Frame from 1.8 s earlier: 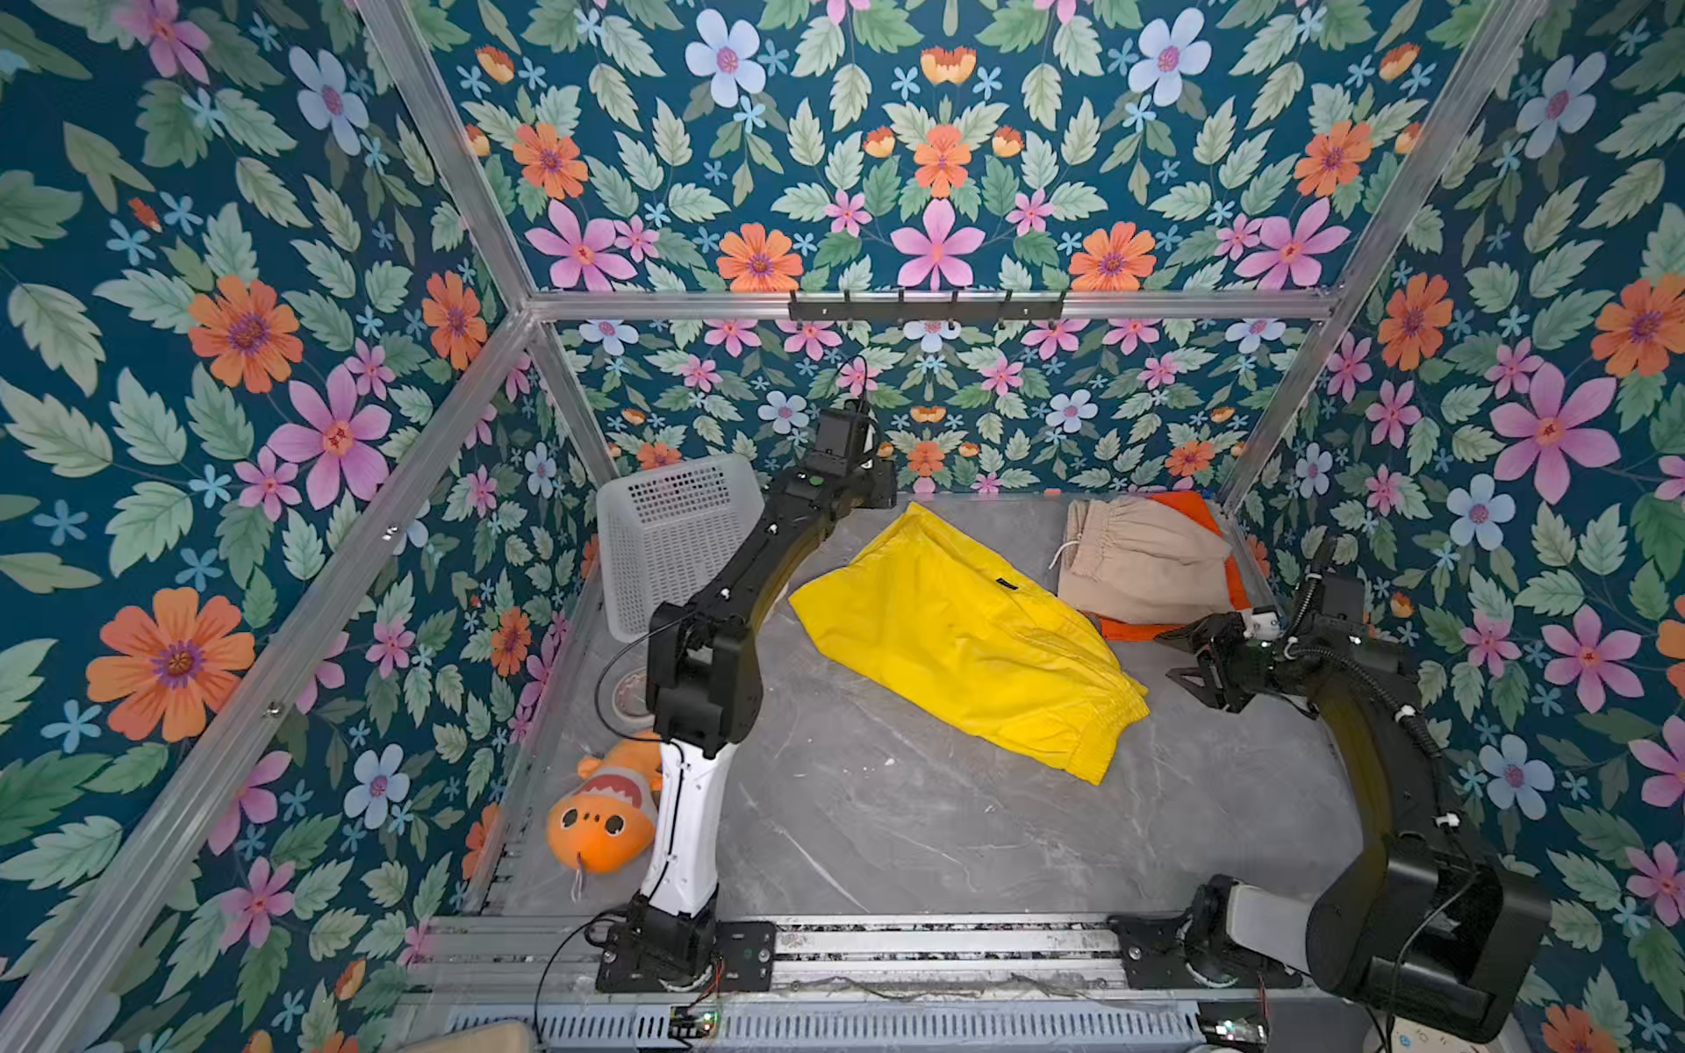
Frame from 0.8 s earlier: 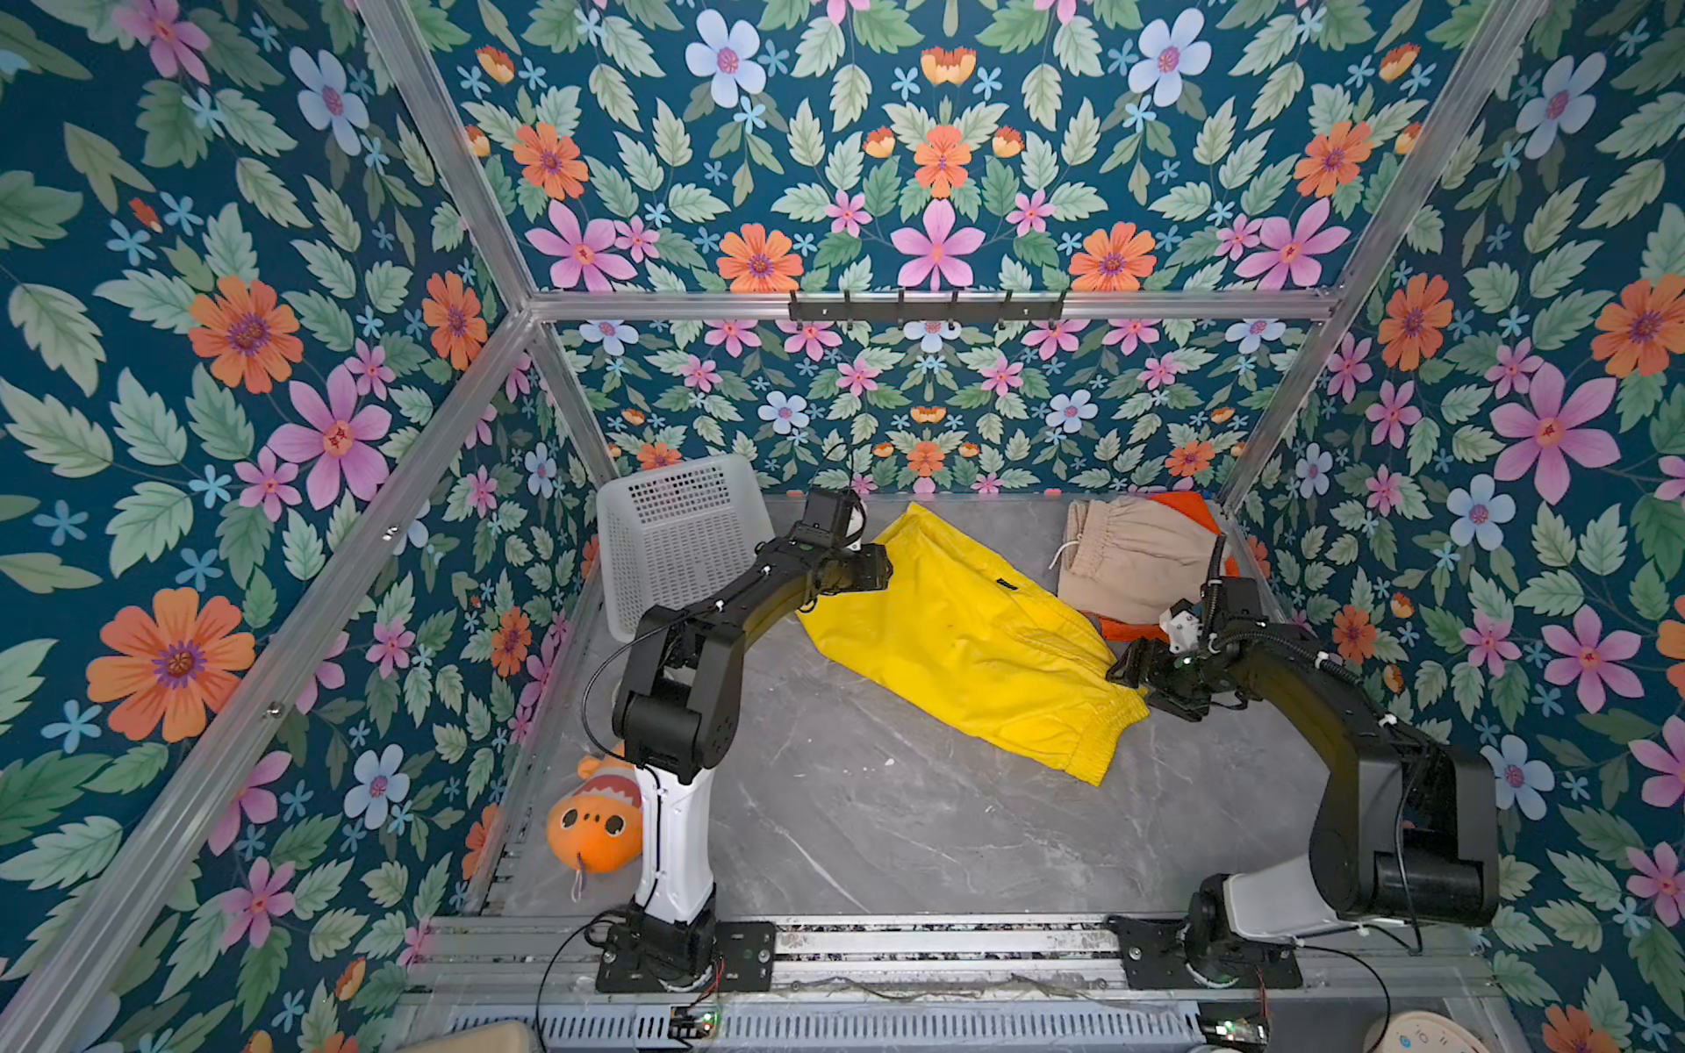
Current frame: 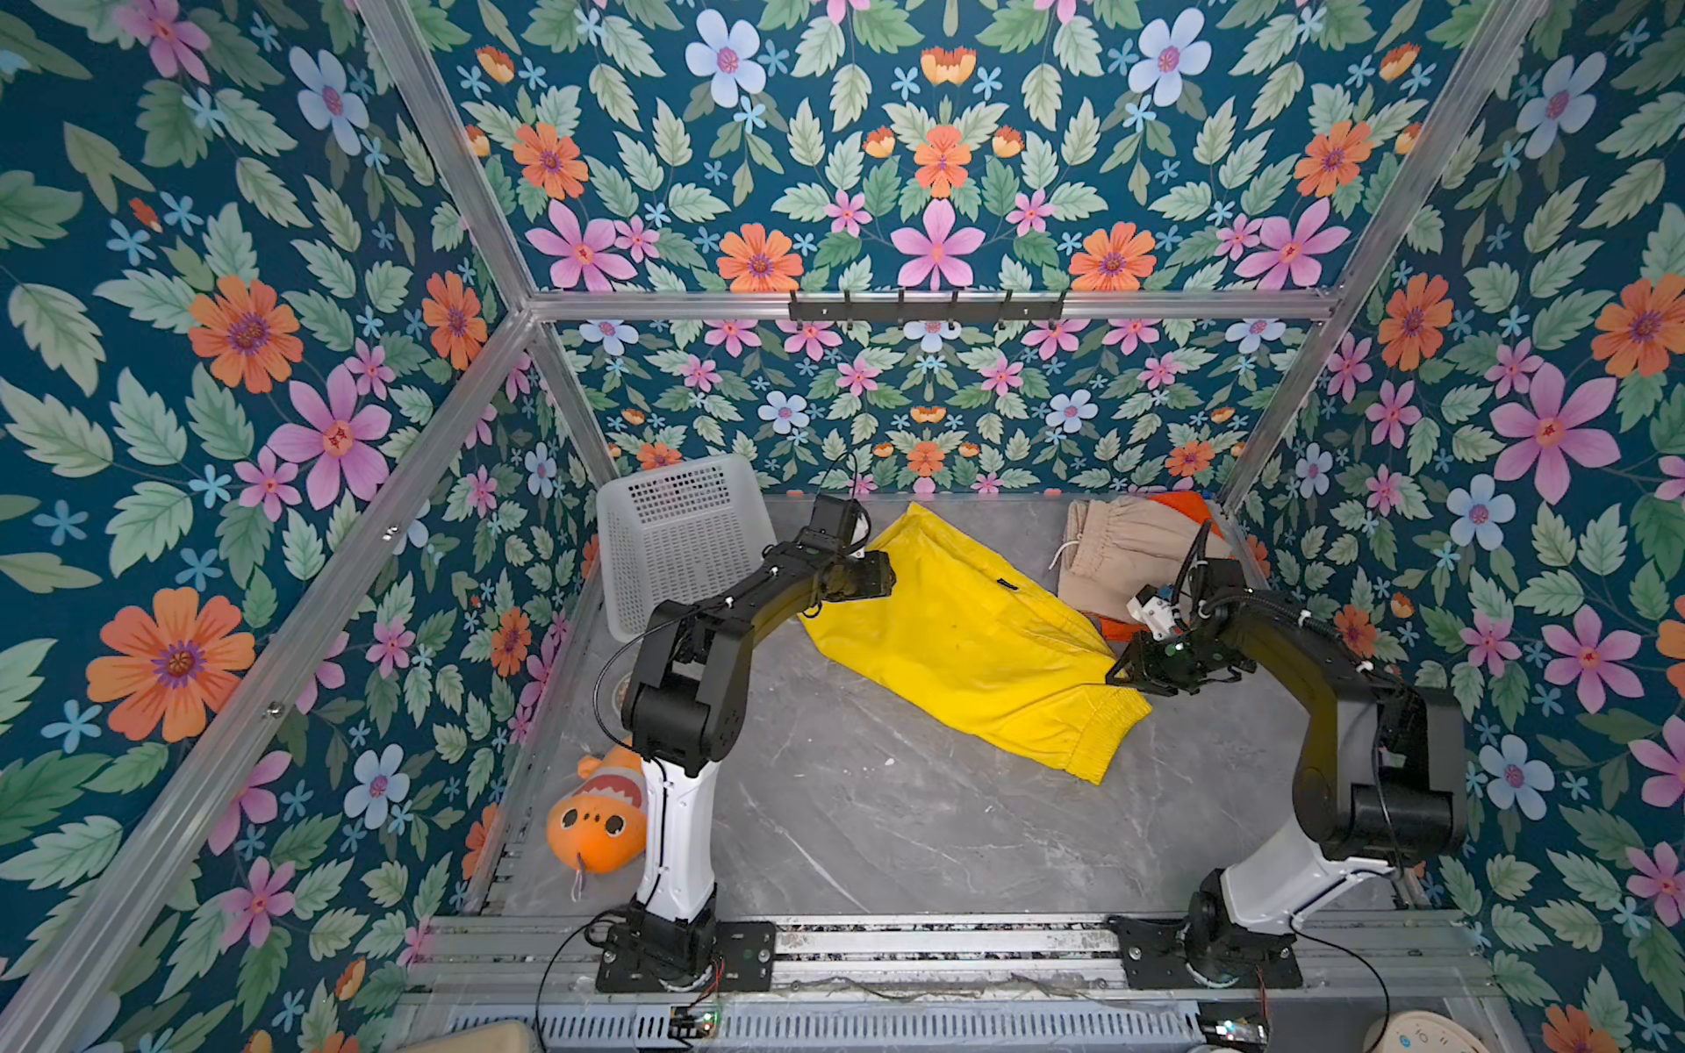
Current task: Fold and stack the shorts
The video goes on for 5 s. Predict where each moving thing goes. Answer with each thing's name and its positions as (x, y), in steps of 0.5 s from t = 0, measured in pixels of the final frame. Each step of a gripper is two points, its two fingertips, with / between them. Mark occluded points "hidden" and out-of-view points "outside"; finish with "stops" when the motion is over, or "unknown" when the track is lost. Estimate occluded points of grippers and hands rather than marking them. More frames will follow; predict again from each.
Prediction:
yellow shorts: (969, 640) (980, 633) (982, 631) (982, 630) (982, 629) (982, 629) (978, 628) (974, 627) (969, 627) (1029, 689) (1058, 708)
robot's left gripper: (865, 582)/(893, 578) (861, 580)/(891, 577) (930, 570)/(957, 579) (1012, 592)/(1032, 615) (1061, 619)/(1073, 652) (1111, 700)/(1110, 740) (1114, 722)/(1114, 749) (1107, 709)/(1109, 719) (1112, 688)/(1123, 718) (993, 584)/(1024, 601) (915, 655)/(946, 656)
robot's right gripper: (1110, 677)/(1118, 679) (1136, 645)/(1142, 647) (1158, 612)/(1193, 629) (1105, 654)/(1128, 674) (1133, 612)/(1158, 635) (1175, 647)/(1197, 678) (1168, 669)/(1189, 704) (1150, 687)/(1157, 733) (1123, 682)/(1125, 700) (1184, 703)/(1188, 709) (1197, 664)/(1204, 667)

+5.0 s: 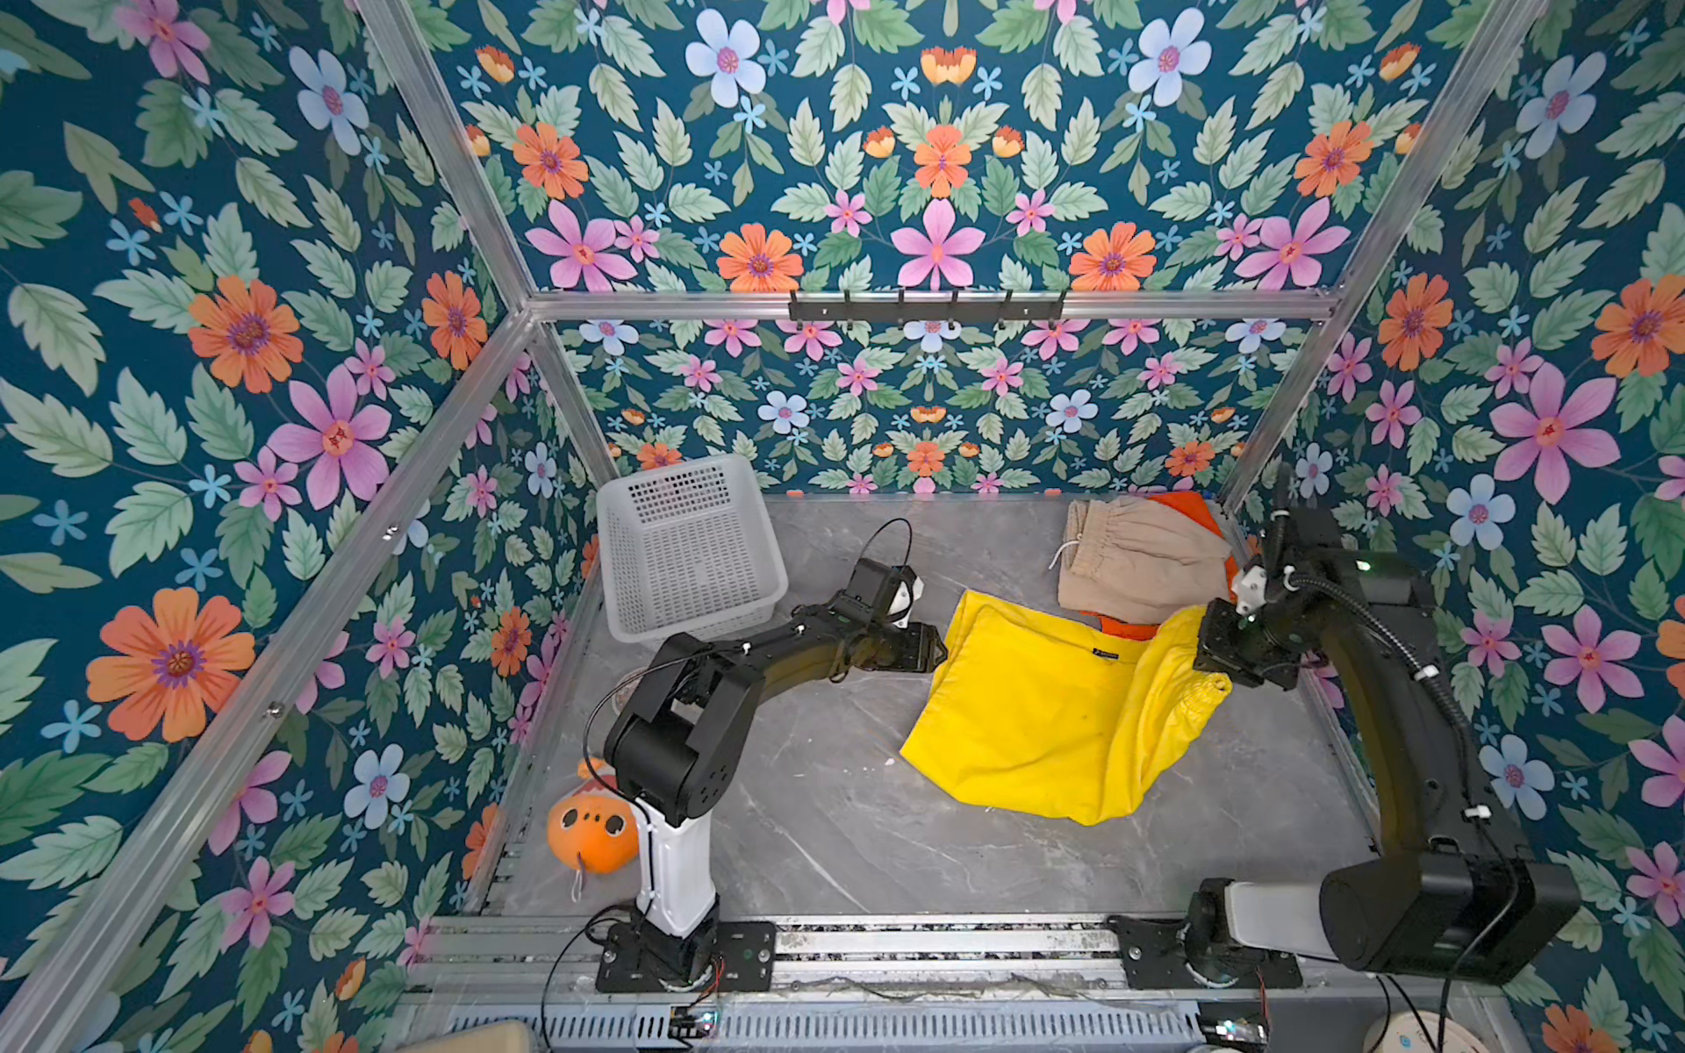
yellow shorts: (1058, 708) (1029, 703) (1014, 709) (1005, 711) (1003, 711) (1003, 711) (1000, 708) (1002, 700) (1030, 658) (1090, 566) (1125, 526)
robot's left gripper: (915, 655)/(946, 656) (925, 680)/(943, 679) (932, 680)/(941, 679) (878, 646)/(905, 641) (898, 667)/(933, 663) (917, 690)/(951, 686) (927, 697)/(940, 695) (931, 694)/(933, 693) (945, 655)/(949, 655) (1008, 539)/(1012, 538) (1056, 502)/(1059, 502)
robot's right gripper: (1197, 664)/(1204, 667) (1100, 637)/(1108, 637) (990, 657)/(997, 656) (962, 633)/(1005, 637) (1082, 698)/(1124, 737) (1066, 718)/(1097, 752) (1064, 728)/(1070, 735) (1069, 713)/(1069, 713) (1087, 667)/(1087, 667) (1165, 565)/(1165, 565) (1209, 512)/(1209, 512)

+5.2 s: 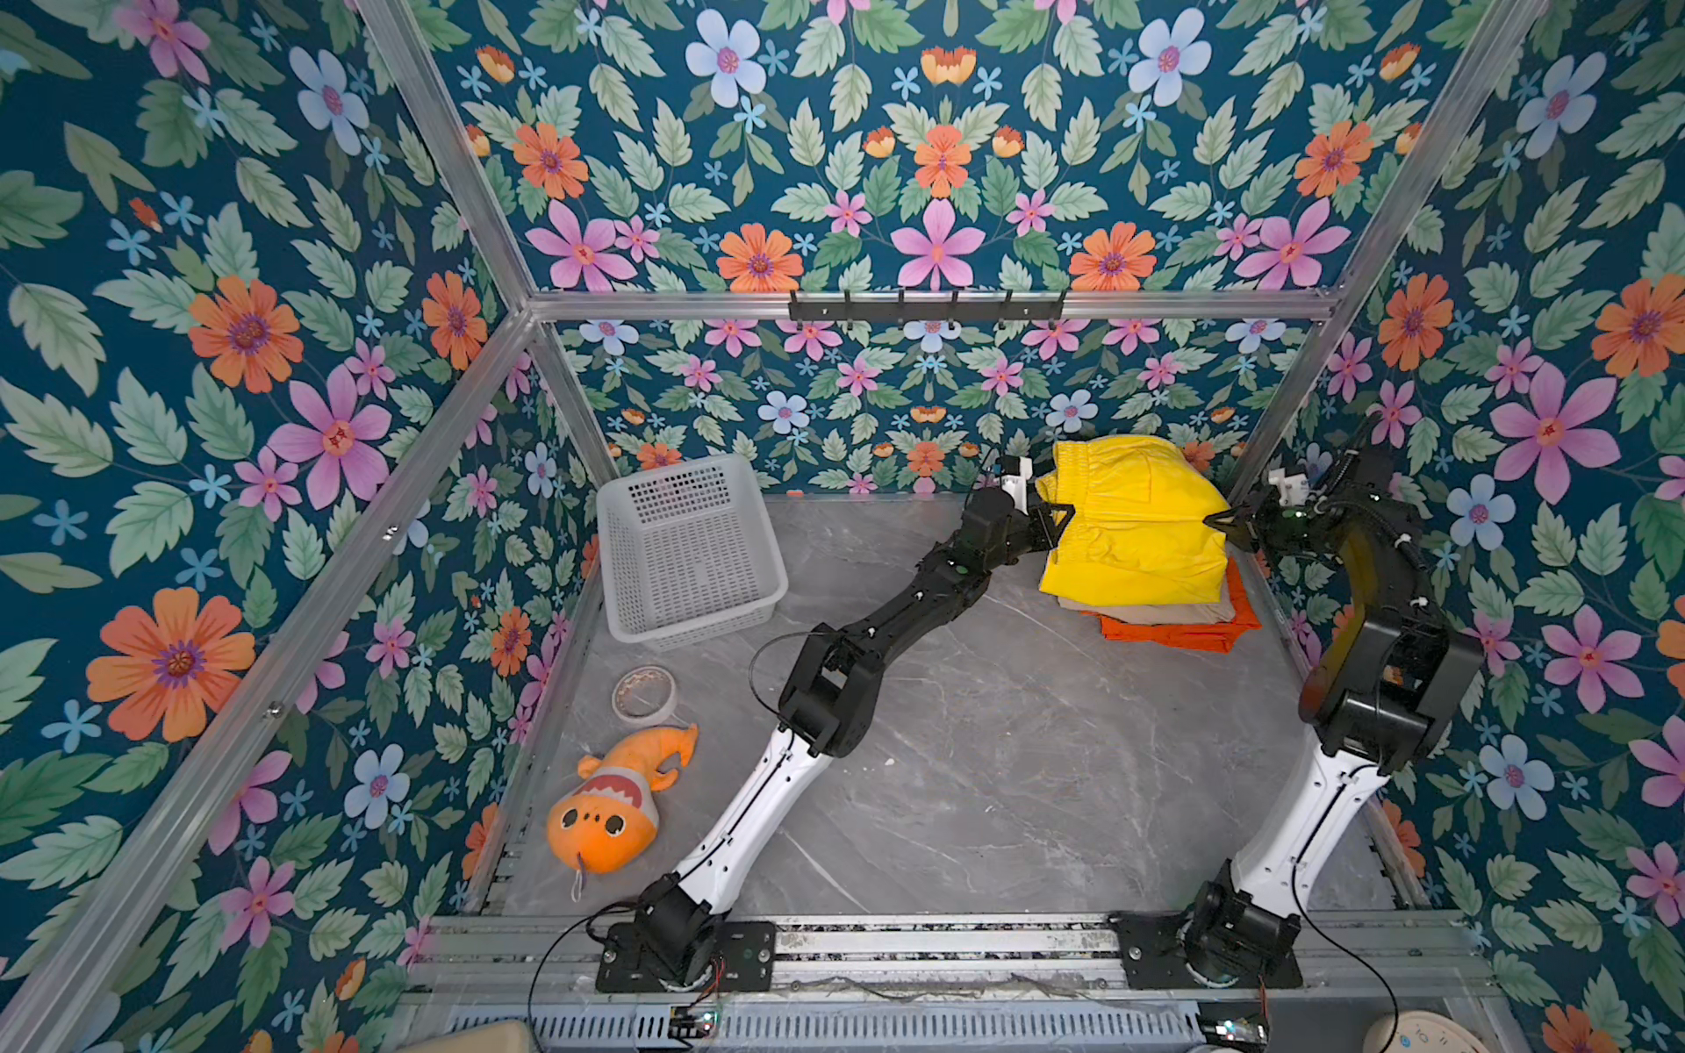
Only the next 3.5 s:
robot's left gripper: (1061, 503)/(1064, 502) (1007, 499)/(1046, 492) (901, 503)/(964, 505) (683, 644)/(751, 630) (634, 680)/(699, 660) (651, 645)/(714, 632) (666, 639)/(728, 632) (667, 638)/(730, 632)
robot's right gripper: (1215, 518)/(1215, 518) (1229, 515)/(1241, 535) (1223, 514)/(1273, 547) (1180, 639)/(1238, 659) (1126, 654)/(1181, 660) (1117, 646)/(1175, 647) stops

